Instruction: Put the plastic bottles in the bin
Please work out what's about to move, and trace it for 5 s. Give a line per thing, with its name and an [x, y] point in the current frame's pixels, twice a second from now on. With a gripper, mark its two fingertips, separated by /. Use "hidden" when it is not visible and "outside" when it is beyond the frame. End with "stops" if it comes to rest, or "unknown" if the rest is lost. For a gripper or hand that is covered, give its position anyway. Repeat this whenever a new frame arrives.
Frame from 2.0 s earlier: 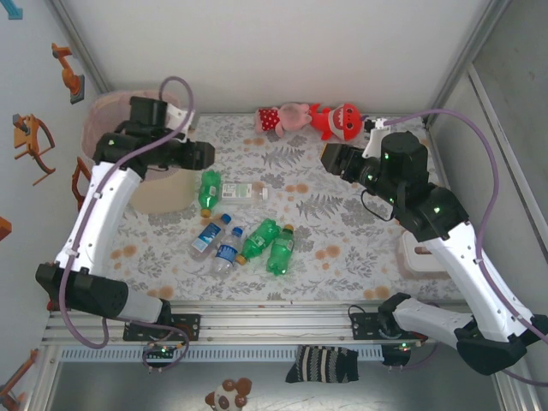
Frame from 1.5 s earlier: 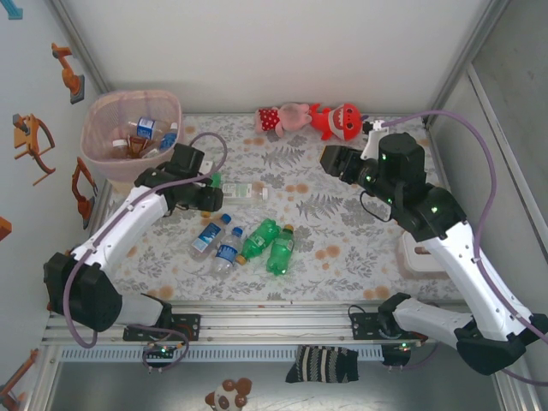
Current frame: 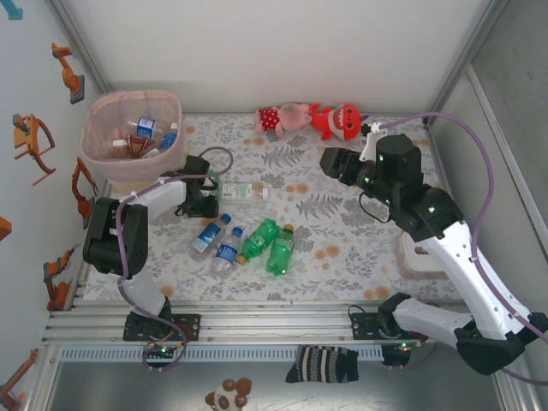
green bottle with yellow cap: [209, 190] [206, 169] [196, 131] [160, 104] [122, 120] [111, 149] [110, 152] hidden [111, 155] stops
robot's left gripper: [204, 213]/[213, 214] [202, 192]/[210, 192] [200, 154]/[209, 155] [155, 130]/[167, 131] [106, 151]/[117, 149] [98, 151]/[119, 148] [105, 133]/[122, 131] [160, 159]/[176, 160] [174, 220]/[189, 221] [138, 222]/[150, 214] [138, 210]/[147, 201]

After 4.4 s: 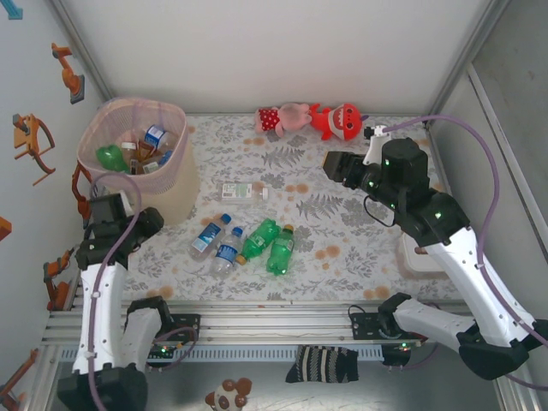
green bottle with yellow cap: [111, 155] [112, 155] [123, 140] [127, 136] [131, 131] [131, 131] [131, 131] [131, 131] [131, 131] [131, 131] hidden
beige bin with pink liner: [142, 160] [142, 159] [150, 147] [154, 142] [158, 137] stops
slim water bottle with blue label: [209, 236] [209, 236] [209, 236] [209, 236] [209, 236] [209, 236] [209, 236] [208, 234] [208, 232] [201, 216] [185, 178]
robot's left gripper: [143, 224]/[155, 217] [136, 212]/[145, 203] [146, 197]/[155, 189] [161, 191]/[170, 184] [185, 202]/[197, 197] [194, 227]/[216, 227] [196, 238]/[219, 241] [199, 235]/[217, 237] [204, 229]/[219, 230] [200, 213]/[215, 214] [183, 175]/[198, 176]

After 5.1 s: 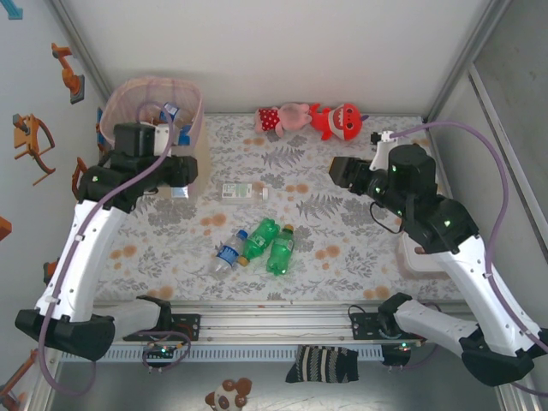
slim water bottle with blue label: [181, 170] [161, 123] [162, 117] [169, 121] [176, 126] [169, 128] [162, 129] hidden hidden [152, 134] [152, 134]
robot's left gripper: [177, 165]/[193, 166] [156, 113]/[173, 114] [154, 100]/[170, 101] [175, 124]/[188, 124] [176, 126]/[192, 125] [166, 111]/[184, 110] [171, 116]/[181, 116] [180, 118]/[190, 119] [235, 131]/[245, 147] [250, 164]/[256, 190] [249, 182]/[254, 206]
robot's right gripper: [333, 161]/[350, 163] [330, 151]/[348, 153] [329, 147]/[347, 149] [329, 147]/[348, 149] [335, 147]/[354, 149] [338, 147]/[356, 150] [338, 147]/[356, 150] [338, 147]/[356, 150] [340, 150]/[359, 152] [346, 153]/[365, 155] [351, 156]/[370, 159]

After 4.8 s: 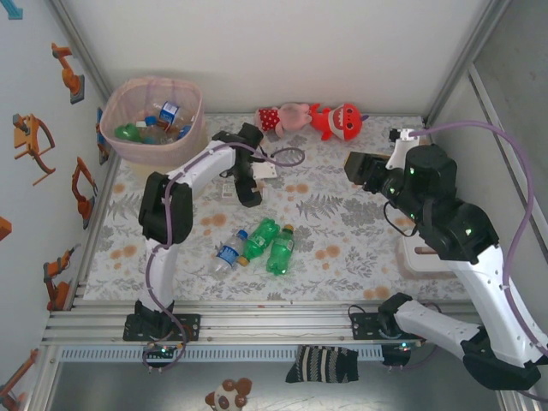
clear bottle with white cap: [244, 193] [244, 193] [245, 186] [245, 165] [222, 125] [156, 92] [122, 99] [129, 118] [133, 125] stops
robot's left gripper: [250, 178]/[254, 202] [250, 186]/[253, 205] [249, 187]/[252, 203] [255, 153]/[261, 171] [235, 110]/[247, 127] [155, 78]/[176, 87] [115, 87]/[137, 90] [123, 109]/[143, 111] [128, 114]/[153, 116] [124, 101]/[145, 102] [132, 122]/[142, 121]
robot's right gripper: [350, 155]/[369, 158] [351, 156]/[370, 159] [354, 156]/[373, 159] [353, 156]/[373, 159] [349, 155]/[368, 158] [337, 151]/[356, 153] [330, 149]/[349, 150] [327, 146]/[346, 147] [327, 146]/[346, 147] [331, 148]/[350, 149] [332, 152]/[351, 153]

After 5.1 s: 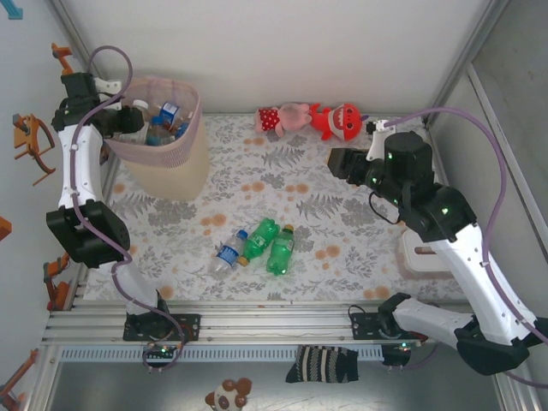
round water bottle with blue cap: [228, 254] [228, 254] [228, 254] [228, 254] [228, 254] [226, 254] [222, 252] [220, 251] [218, 247] [211, 211] [181, 148]
robot's left gripper: [131, 121]/[141, 121] [126, 117]/[137, 117] [129, 107]/[142, 107] [187, 148]/[201, 152] [220, 212]/[236, 220] [214, 243]/[236, 252] [216, 246]/[237, 252] [210, 250]/[230, 252] [212, 246]/[228, 248] [207, 208]/[223, 211] [177, 146]/[194, 149]
robot's right gripper: [332, 152]/[351, 153] [334, 152]/[353, 153] [338, 153]/[357, 154] [337, 156]/[356, 157] [334, 165]/[353, 166] [331, 170]/[349, 170] [328, 170]/[346, 171] [329, 171]/[347, 172] [333, 172]/[351, 174] stops

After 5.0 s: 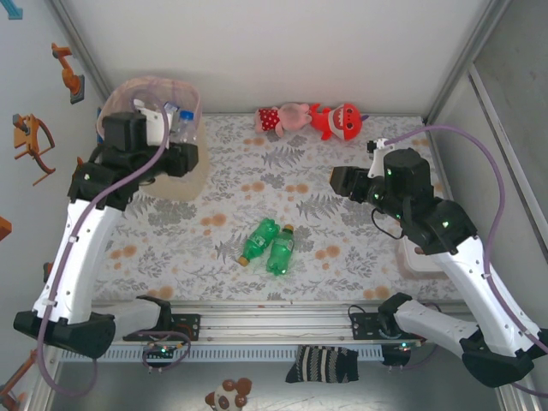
round water bottle with blue cap: [181, 148] [158, 104] [172, 119] [174, 131] stops
robot's left gripper: [177, 147]/[194, 150] [153, 104]/[170, 105] [171, 123]/[184, 123] [173, 135]/[189, 134] [166, 124]/[186, 124] [169, 119]/[188, 121] [198, 137]/[216, 142] [237, 201]/[254, 209] [249, 226]/[269, 236] [248, 239]/[268, 248] [251, 239]/[266, 246]

